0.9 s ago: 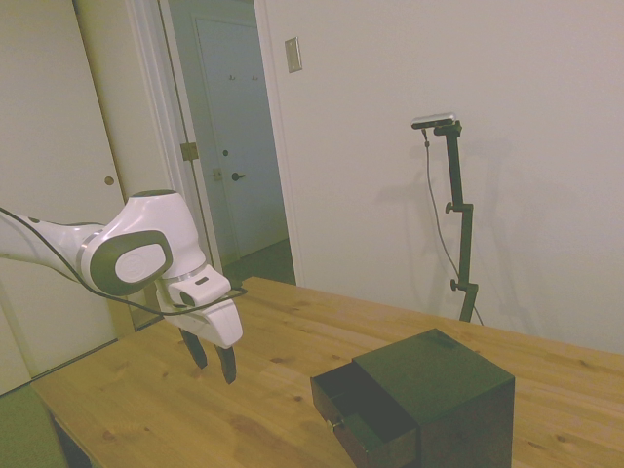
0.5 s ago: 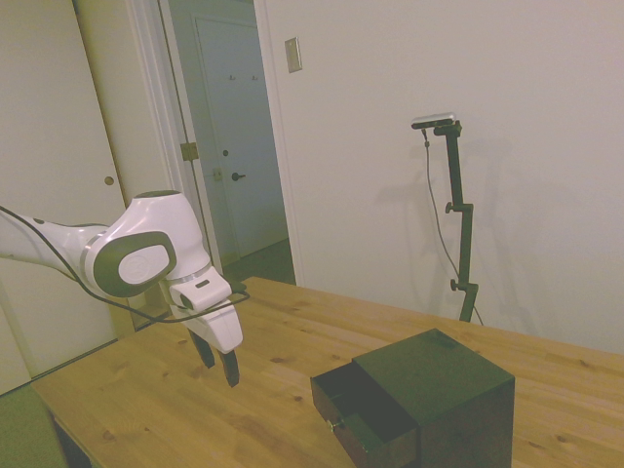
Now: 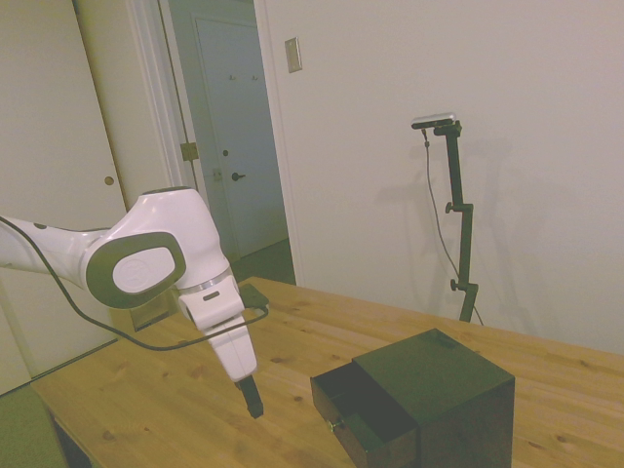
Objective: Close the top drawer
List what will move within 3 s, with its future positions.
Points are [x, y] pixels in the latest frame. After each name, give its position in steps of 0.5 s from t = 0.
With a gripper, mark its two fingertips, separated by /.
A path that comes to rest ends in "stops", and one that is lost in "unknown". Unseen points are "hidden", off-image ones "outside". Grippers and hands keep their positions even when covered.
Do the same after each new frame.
dark drawer with metal knob: [386, 406] [386, 406] [386, 406] [394, 402] [413, 394] [428, 387] [428, 387]
gripper: [257, 414]/[243, 387] [284, 426]/[271, 394] [301, 422]/[287, 392] [312, 408]/[304, 393] [334, 394]/[331, 389] [351, 382]/[351, 382] [325, 384]/[325, 384]

